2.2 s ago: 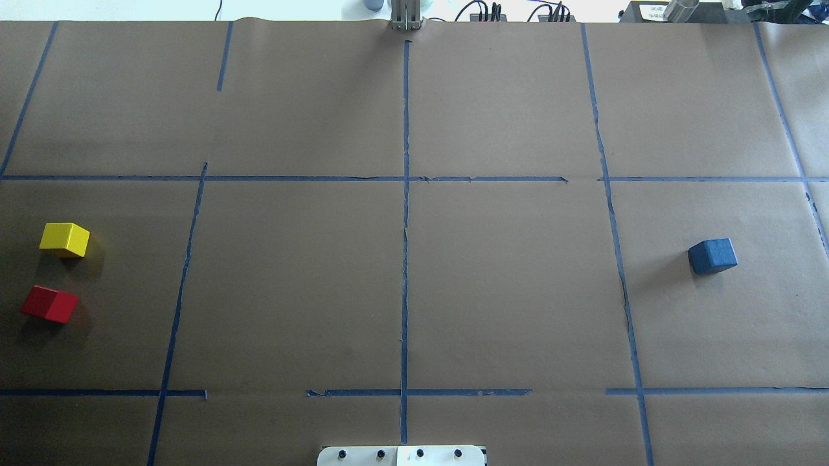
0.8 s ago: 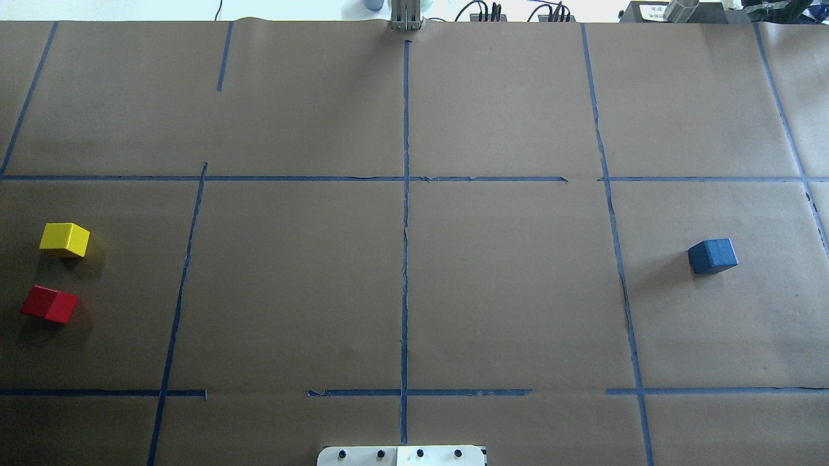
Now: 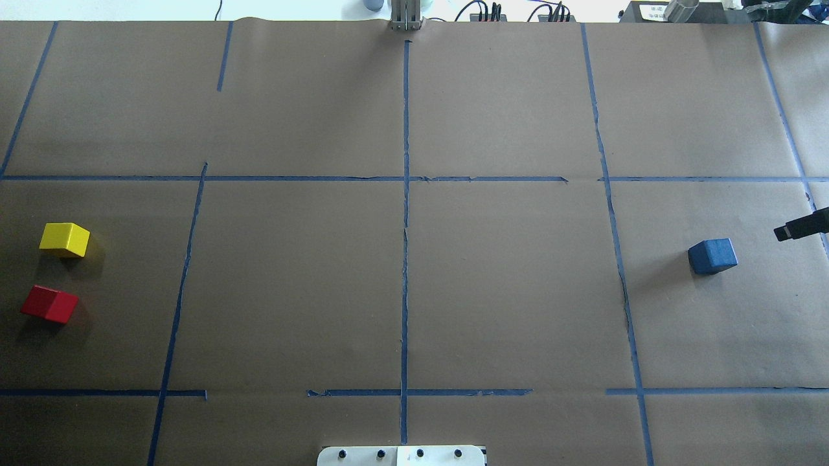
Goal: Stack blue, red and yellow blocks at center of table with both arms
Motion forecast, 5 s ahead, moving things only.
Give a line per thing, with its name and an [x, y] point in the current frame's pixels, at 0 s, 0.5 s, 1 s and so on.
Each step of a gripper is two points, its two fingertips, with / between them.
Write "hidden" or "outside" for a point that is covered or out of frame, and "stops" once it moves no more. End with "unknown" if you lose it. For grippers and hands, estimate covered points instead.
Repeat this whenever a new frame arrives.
blue block: [712, 256] [712, 256] [712, 256] [712, 256] [712, 256] [682, 243] [605, 226] [479, 220] [411, 223] [404, 234] [403, 237]
robot's right gripper: [776, 236]/[818, 224] [732, 245]/[775, 236] [702, 243]/[746, 236] [695, 254]/[738, 247] [689, 259]/[724, 253] [682, 253]/[707, 248] [588, 223]/[614, 220] [455, 216]/[482, 216] [393, 223]/[421, 225] [389, 233]/[417, 235] [388, 235]/[417, 237]

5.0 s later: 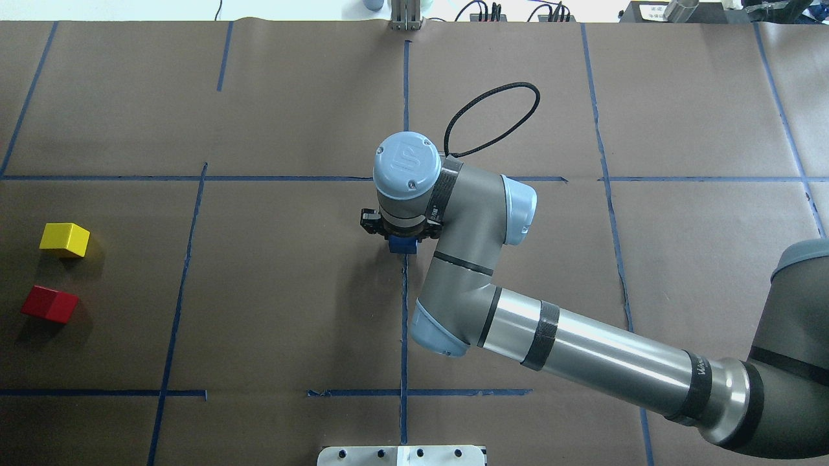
robot's left gripper: outside outside outside outside outside outside outside outside/[38, 281] [8, 291]/[52, 307] [17, 294]/[59, 309] [46, 290]/[71, 298]
robot's right gripper: [388, 235]/[417, 237] [374, 226]/[422, 230] [393, 181]/[442, 186] [493, 139]/[544, 136] [688, 131]/[735, 113] outside outside outside stops

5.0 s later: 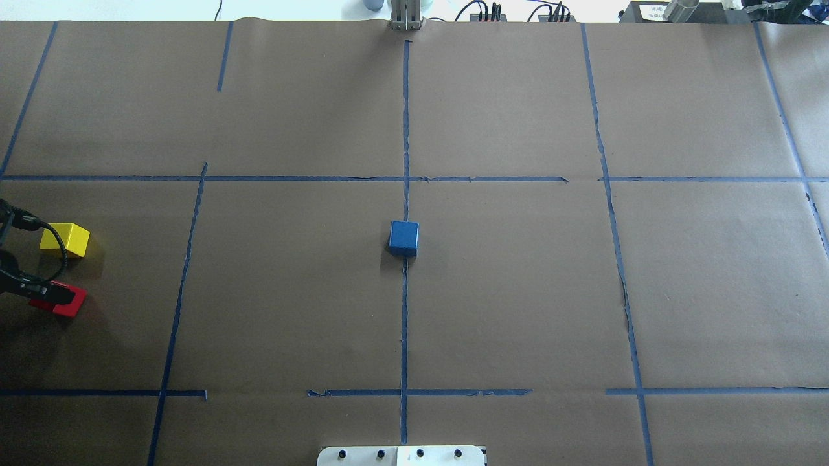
red block: [60, 299] [128, 284] [224, 265] [358, 246] [403, 239] [403, 236] stops
robot's left gripper: [46, 290]/[71, 298] [92, 267]/[120, 274] [207, 253]/[239, 257] [338, 241]/[371, 242] [388, 235]/[419, 234] [389, 231]/[420, 231] [389, 230]/[419, 229] [387, 230]/[417, 229] [390, 228]/[420, 228] [391, 228]/[421, 227] [388, 223]/[427, 222]

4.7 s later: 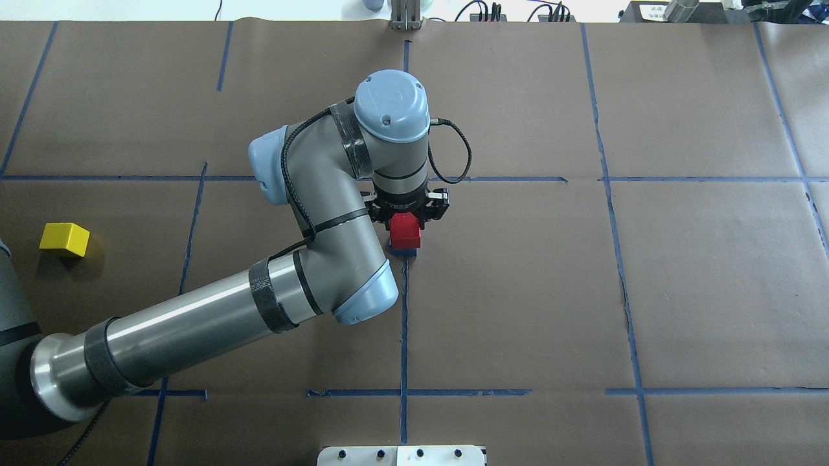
yellow block: [65, 239] [65, 239] [65, 239] [65, 239] [65, 239] [65, 239] [65, 239] [65, 239] [66, 239] [71, 237] [126, 202]
robot's left gripper: [391, 227]/[421, 225] [384, 219]/[432, 218] [356, 205]/[407, 205] [222, 189]/[272, 199] [47, 202]/[98, 212] outside/[39, 232] [17, 228]/[66, 226] [36, 234]/[84, 233] [43, 243]/[88, 243] [63, 242]/[91, 241] [119, 208]/[150, 208]

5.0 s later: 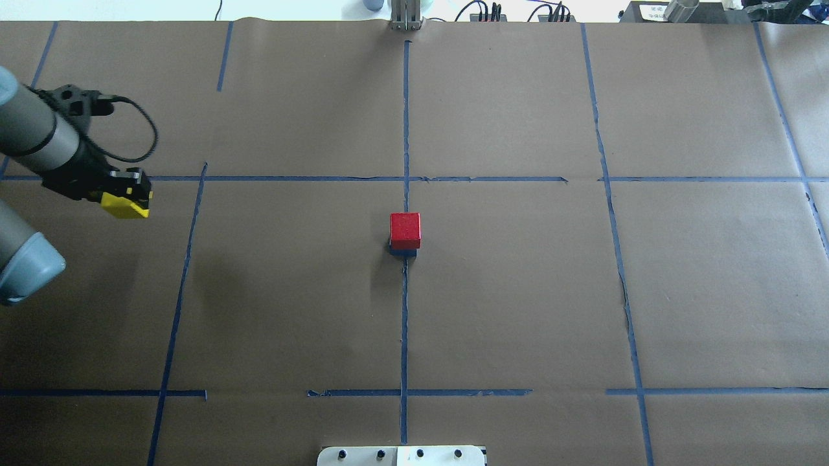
yellow block: [126, 202] [267, 211] [319, 213] [371, 215] [405, 217] stops
robot's left gripper: [119, 208]/[150, 208] [254, 212]/[285, 215] [351, 216]/[383, 218] [387, 219]/[418, 220] [390, 221]/[421, 221] [390, 223]/[421, 224] [390, 224]/[428, 225] [380, 205]/[434, 206] [309, 177]/[364, 181] [161, 138]/[213, 153] outside/[22, 157]

